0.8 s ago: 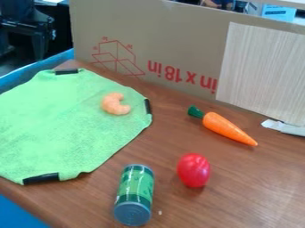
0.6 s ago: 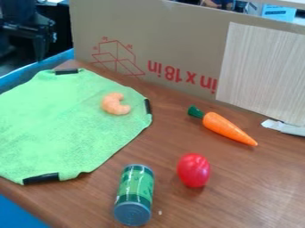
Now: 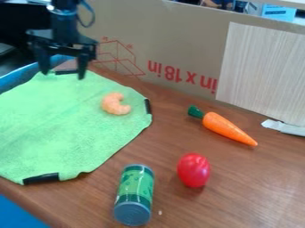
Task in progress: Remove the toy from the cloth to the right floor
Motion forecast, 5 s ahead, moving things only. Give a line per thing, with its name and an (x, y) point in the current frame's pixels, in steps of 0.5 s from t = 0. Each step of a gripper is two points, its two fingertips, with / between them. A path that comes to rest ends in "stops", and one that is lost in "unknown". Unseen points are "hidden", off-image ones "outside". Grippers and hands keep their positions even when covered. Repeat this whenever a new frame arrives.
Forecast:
black robot gripper: (45, 74)/(81, 79) (78, 82)/(110, 82) (88, 94)/(120, 94) (96, 104)/(126, 104) (97, 105)/(122, 105) (102, 101)/(122, 101) (107, 91)/(120, 91) (100, 82)/(116, 81) (86, 80)/(114, 79) (78, 85)/(109, 86) (87, 95)/(118, 96)

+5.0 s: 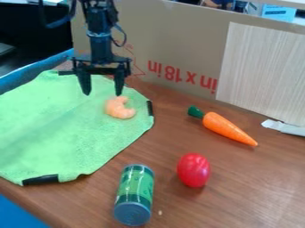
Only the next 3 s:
orange toy shrimp: (119, 108) (119, 108) (120, 108) (122, 102) (139, 122) (156, 144) (163, 152)
black robot gripper: (87, 95)/(118, 96) (97, 102)/(127, 102) (101, 110)/(131, 110) (106, 104)/(131, 102) (122, 122)/(148, 123) (137, 144)/(168, 148) (144, 141)/(182, 147)

